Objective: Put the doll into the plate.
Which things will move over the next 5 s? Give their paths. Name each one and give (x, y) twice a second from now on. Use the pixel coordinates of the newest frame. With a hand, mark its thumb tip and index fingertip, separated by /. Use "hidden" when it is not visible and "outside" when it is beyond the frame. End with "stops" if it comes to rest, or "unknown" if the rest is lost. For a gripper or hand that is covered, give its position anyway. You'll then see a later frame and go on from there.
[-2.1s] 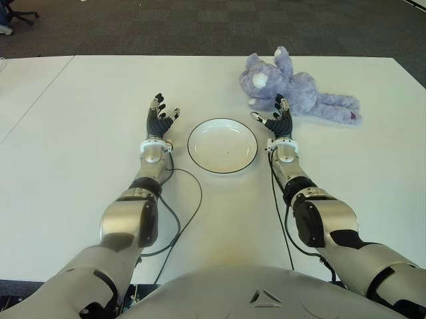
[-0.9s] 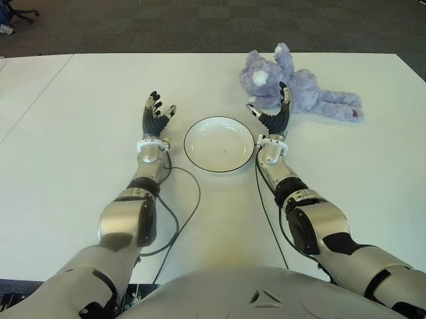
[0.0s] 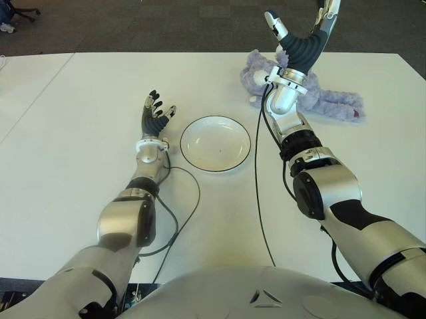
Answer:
purple plush rabbit: (294, 87) (294, 87) (294, 87) (295, 87) (302, 88) (308, 89) (303, 91) (275, 94) (243, 103) (223, 115) (227, 118)
white plate with dark rim: (216, 144) (216, 144) (216, 144) (216, 144) (216, 144) (216, 144) (216, 144) (215, 144) (212, 158) (212, 184) (217, 192)
right robot hand: (268, 13)/(322, 0) (266, 16)/(318, 0) (280, 58)/(310, 30) (295, 94)/(305, 57) (308, 103)/(318, 70) (320, 113)/(330, 84) (314, 118)/(323, 90) (282, 121)/(291, 91) (255, 130)/(258, 100) (247, 140)/(238, 114) (254, 143)/(243, 120)

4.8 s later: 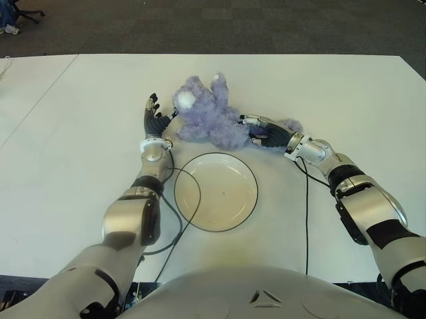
purple plush rabbit: (226, 117) (229, 120) (230, 120) (230, 120) (230, 119) (232, 118) (232, 113) stops
right robot hand: (252, 140)/(240, 118) (258, 149)/(249, 124) (257, 152)/(250, 123) (257, 151)/(250, 122) (258, 149)/(252, 120) (257, 150)/(252, 118) (257, 142)/(255, 113) (257, 137)/(257, 110) stops

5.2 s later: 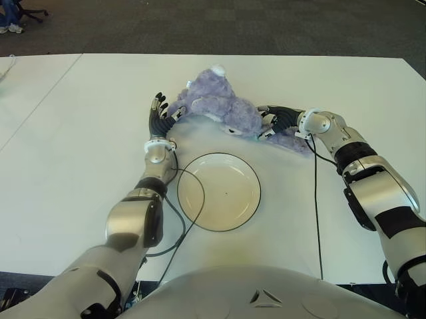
purple plush rabbit: (232, 110) (234, 110) (234, 110) (233, 110) (231, 110) (231, 107) (229, 105) (224, 98) (228, 91) (229, 80) (233, 79)
right robot hand: (260, 139)/(258, 109) (265, 141)/(260, 112) (268, 144)/(264, 116) (267, 142)/(264, 116) (265, 139)/(263, 115) (267, 132)/(265, 114) (265, 130)/(263, 113) (260, 124)/(259, 107) (264, 116)/(264, 100) (272, 97)/(272, 78) (281, 80)/(277, 57)

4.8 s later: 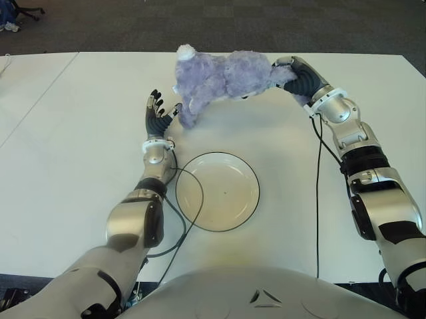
purple plush rabbit: (230, 80) (236, 78) (244, 80) (252, 68) (253, 51) (254, 41) (262, 63) (265, 100) (261, 147) (258, 163) (254, 162)
right robot hand: (278, 86)/(274, 64) (286, 72)/(281, 47) (296, 70)/(289, 43) (315, 50)/(304, 15) (336, 30)/(323, 0) (350, 9)/(336, 0) (354, 21)/(336, 0) (348, 49)/(326, 16) (332, 94)/(305, 61) (326, 119)/(299, 92) (323, 122)/(300, 95)

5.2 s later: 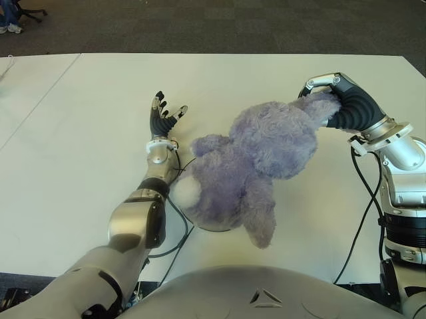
purple plush rabbit: (252, 162) (253, 160) (256, 147) (257, 136) (252, 138) (240, 146) (224, 159) (211, 166) (207, 166) (208, 163) (209, 157)
right robot hand: (322, 124)/(300, 96) (322, 121)/(301, 94) (325, 105)/(306, 77) (325, 92)/(308, 62) (316, 94)/(300, 65) (300, 106)/(285, 78) (279, 125)/(267, 99) (264, 140)/(253, 115) (257, 144)/(249, 121) (256, 142)/(248, 119) (257, 135)/(250, 113)

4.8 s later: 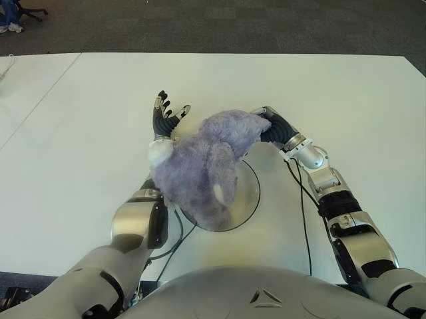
purple plush rabbit: (209, 159) (209, 154) (209, 148) (209, 145) (208, 142) (210, 142) (212, 136) (212, 133) stops
right robot hand: (257, 138)/(249, 115) (258, 132)/(251, 110) (258, 129)/(252, 109) (259, 127)/(252, 109) (259, 125)/(253, 108) (260, 128)/(248, 104) (260, 126)/(248, 98) (258, 123)/(249, 97) (257, 122)/(250, 97) (256, 120)/(251, 97) (257, 120)/(253, 100)

